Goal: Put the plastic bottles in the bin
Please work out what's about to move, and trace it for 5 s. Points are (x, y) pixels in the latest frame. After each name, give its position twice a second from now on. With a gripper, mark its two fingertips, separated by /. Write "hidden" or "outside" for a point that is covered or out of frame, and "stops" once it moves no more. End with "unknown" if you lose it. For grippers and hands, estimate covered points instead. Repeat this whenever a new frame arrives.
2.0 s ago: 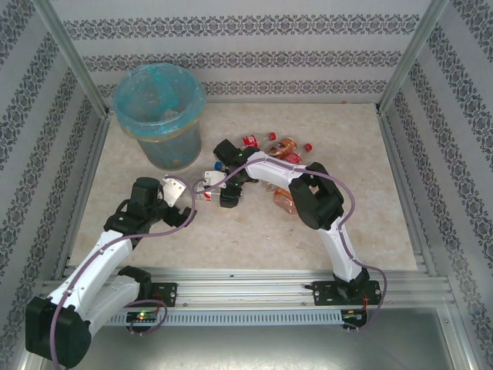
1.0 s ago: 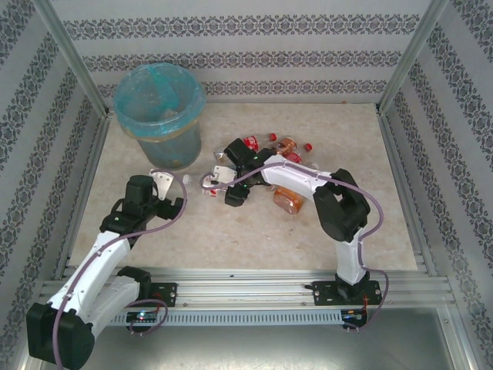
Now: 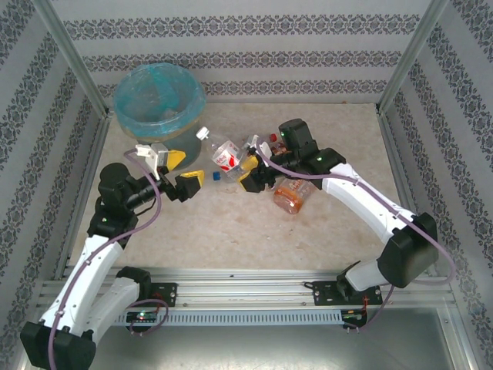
clear bottle with white cap: (226, 155) (208, 159) (183, 161) (181, 159) (174, 153) (163, 129) (157, 111) (151, 92) (155, 101) (164, 114) (165, 115)
robot's left gripper: (185, 155)/(203, 172) (194, 154)/(203, 173) (194, 151)/(196, 171) (192, 152)/(193, 164) (184, 148)/(187, 159) (161, 114)/(171, 121) (133, 66)/(149, 66) (137, 80)/(151, 79) (149, 87)/(167, 87) (149, 86)/(168, 85) (141, 84)/(162, 83)
robot's right gripper: (237, 182)/(242, 170) (222, 188)/(224, 173) (198, 191)/(198, 176) (195, 192)/(194, 176) (200, 188)/(202, 167) (211, 165)/(223, 140) (212, 158)/(227, 135) (211, 160)/(226, 137) (208, 161)/(223, 140) (208, 159)/(222, 138) (206, 158)/(220, 137)

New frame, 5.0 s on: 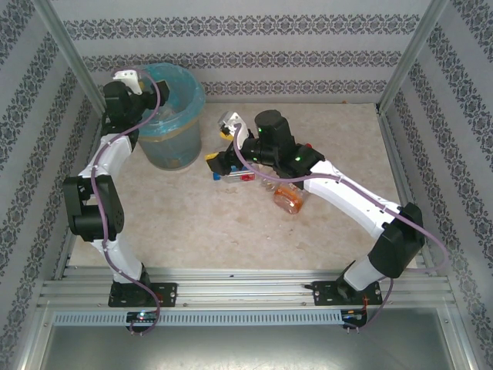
small bottle with blue cap: (238, 173) (238, 173) (238, 173) (238, 173) (238, 173) (238, 173) (238, 173) (239, 173) (240, 171) (241, 162) (250, 150)
robot's left gripper: (142, 84)/(162, 83) (123, 61)/(148, 60) (112, 70)/(141, 73) (190, 141)/(210, 157) (204, 185)/(219, 207) (198, 195)/(215, 219) (194, 195)/(212, 217) (193, 194)/(211, 217) (191, 193)/(210, 215) (183, 170)/(207, 189) (197, 144)/(221, 162)
robot's right gripper: (206, 158)/(220, 137) (214, 147)/(229, 131) (225, 149)/(241, 135) (232, 163)/(247, 148) (234, 178)/(245, 161) (230, 176)/(239, 159) (233, 182)/(241, 166) (238, 186)/(244, 171) (243, 187)/(248, 176) (243, 179)/(249, 168) (248, 165)/(256, 154)

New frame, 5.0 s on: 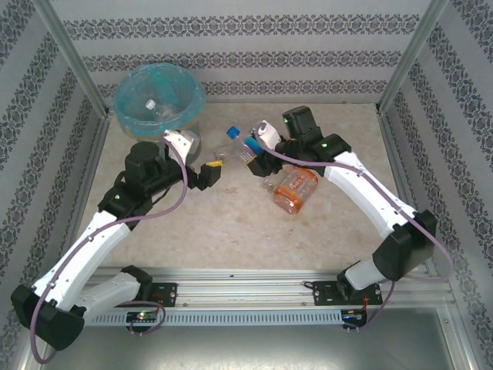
small bottle with blue cap: (250, 150) (260, 146) (259, 146) (242, 153) (233, 156) (226, 155) (219, 147) (197, 110) (162, 83) (158, 87) (163, 97)
robot's left gripper: (197, 144)/(221, 163) (233, 133)/(241, 154) (235, 136)/(240, 158) (234, 140)/(236, 164) (234, 142)/(234, 163) (233, 145)/(233, 160) (225, 136)/(228, 152) (201, 100)/(212, 114) (141, 62)/(159, 63) (153, 89)/(168, 89) (150, 89)/(171, 87)
robot's right gripper: (248, 165)/(256, 154) (253, 163)/(259, 150) (252, 164)/(256, 150) (237, 171)/(240, 156) (228, 177)/(228, 162) (225, 178)/(225, 161) (231, 169)/(238, 144) (247, 140)/(265, 116) (246, 141)/(265, 119) stops

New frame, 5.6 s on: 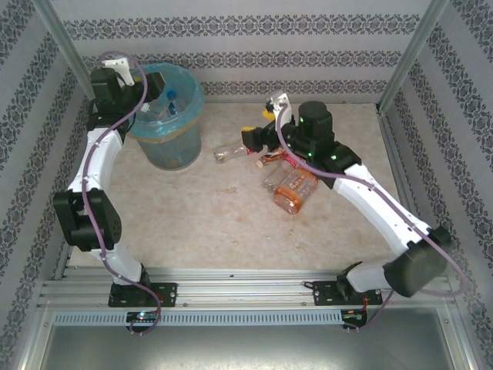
cola bottle with red cap: (244, 147) (244, 147) (244, 147) (244, 147) (244, 148) (244, 150) (244, 148) (246, 109) (234, 91) (174, 79) (153, 83)
robot's left gripper: (140, 80)/(158, 76) (148, 86)/(173, 93) (213, 123)/(232, 136) (243, 129)/(260, 141) (240, 141)/(255, 152) (237, 148)/(251, 158) (236, 147)/(248, 155) (239, 110)/(252, 118) (224, 91)/(240, 101) (149, 78)/(168, 82) (136, 82)/(161, 82)
robot's right gripper: (243, 129)/(263, 115) (236, 119)/(258, 119) (290, 125)/(311, 131) (307, 131)/(327, 138) (300, 133)/(320, 139) (299, 135)/(318, 141) (298, 134)/(317, 141) (290, 133)/(309, 139) (265, 133)/(285, 135) (202, 109)/(221, 105) (167, 120)/(184, 115)

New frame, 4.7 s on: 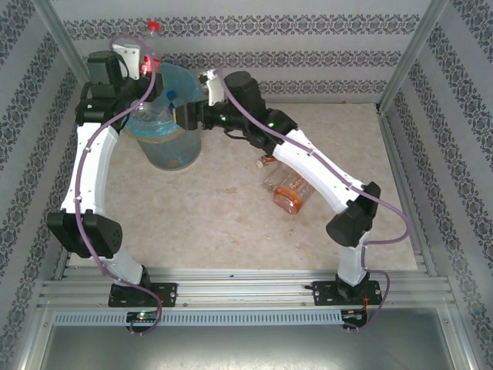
cola bottle with red cap: (149, 74) (156, 89) (162, 105) hidden hidden hidden (165, 110) stops
brown coffee bottle: (277, 152) (277, 152) (277, 152) (277, 152) (277, 152) (277, 152) (277, 152) (276, 152) (275, 151) (274, 150) (276, 140)
robot's left gripper: (138, 76)/(157, 78) (135, 84)/(163, 84) (137, 81)/(163, 82) (172, 66)/(201, 76) (237, 90)/(260, 107) (269, 129)/(287, 143) (272, 140)/(288, 151) (265, 143)/(279, 151) (263, 152)/(277, 160) stops
robot's right gripper: (175, 113)/(193, 108) (167, 120)/(184, 115) (171, 119)/(188, 115) (235, 106)/(250, 107) (278, 128)/(290, 131) (301, 143)/(315, 148) (301, 152)/(314, 157) stops

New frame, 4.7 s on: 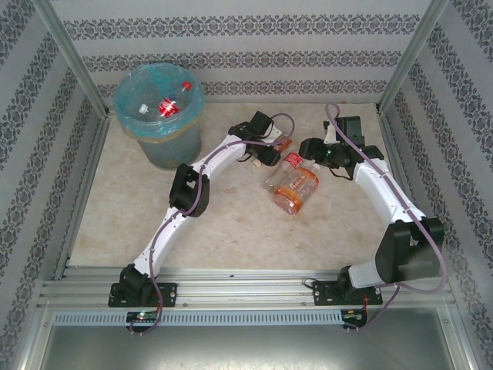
brown coffee bottle: (273, 150) (277, 134) (281, 118) (280, 100) (248, 79) (176, 76) (143, 89) (153, 99) stops
robot's left gripper: (263, 152)/(274, 160) (263, 152)/(273, 159) (269, 130)/(279, 137) (274, 107)/(285, 115) (249, 83)/(262, 92) (160, 88)/(175, 90) (136, 94)/(152, 94) (134, 96)/(158, 95) (131, 91)/(156, 90) (130, 84)/(153, 83) (170, 81)/(194, 85)
robot's right gripper: (302, 150)/(316, 155) (302, 150)/(316, 155) (301, 145)/(314, 150) (294, 130)/(307, 134) (267, 120)/(281, 121) (201, 116)/(214, 114) (189, 125)/(202, 124) (190, 125)/(203, 123) (190, 127)/(203, 126) (191, 126)/(204, 125) (224, 123)/(238, 123)

